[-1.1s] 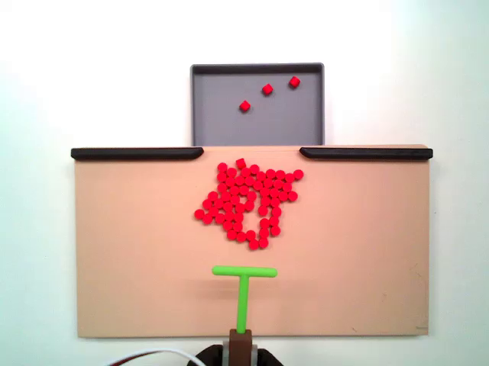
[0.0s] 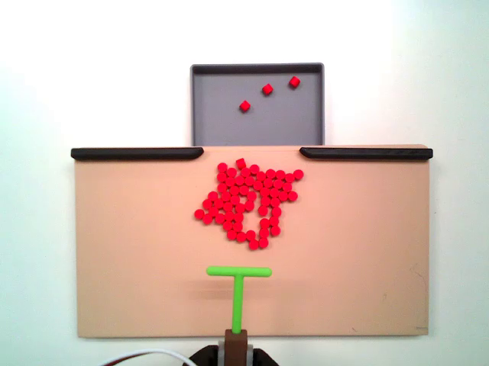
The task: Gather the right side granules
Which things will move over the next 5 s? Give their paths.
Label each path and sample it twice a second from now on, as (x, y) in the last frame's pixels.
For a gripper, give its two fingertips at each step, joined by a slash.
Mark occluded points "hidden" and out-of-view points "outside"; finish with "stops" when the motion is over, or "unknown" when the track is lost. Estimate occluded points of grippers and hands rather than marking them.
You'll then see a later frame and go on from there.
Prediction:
green T-shaped pusher with brown handle: (238, 314) (237, 314) (236, 314) (235, 313) (250, 310) (298, 316) (348, 307) (373, 258) (367, 223) (362, 207) (353, 204)
black robot gripper: (222, 343)/(250, 346) (221, 343)/(249, 346) (220, 343)/(248, 346) (219, 342)/(248, 345) (240, 340)/(268, 338) (304, 349)/(328, 336) (368, 338)/(383, 315) (399, 283)/(409, 259) (392, 245)/(402, 222) (386, 229)/(396, 207) (378, 224)/(387, 202)

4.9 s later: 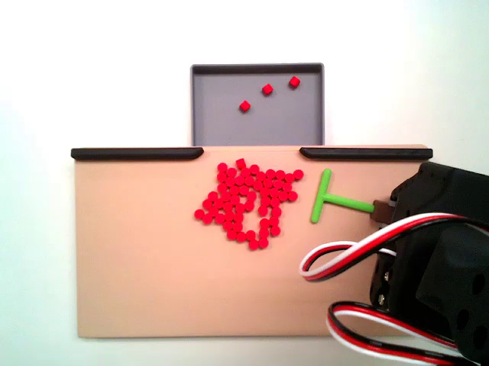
green T-shaped pusher with brown handle: (356, 204) (342, 201) (329, 199) (319, 198) (309, 196) (307, 196) (318, 200) (346, 222) (293, 266) (236, 279) (229, 277)
single red granule: (241, 163) (241, 163) (240, 161) (239, 159) (236, 143) (213, 107) stops
black robot gripper: (380, 225)/(390, 203) (366, 220)/(375, 198) (353, 218)/(361, 197) (342, 217)/(350, 194) (333, 213)/(340, 192) (331, 213)/(338, 192) (342, 218)/(350, 196) (368, 246)/(380, 224) (301, 303)/(324, 285) (225, 313)/(253, 309) (214, 308)/(242, 308)

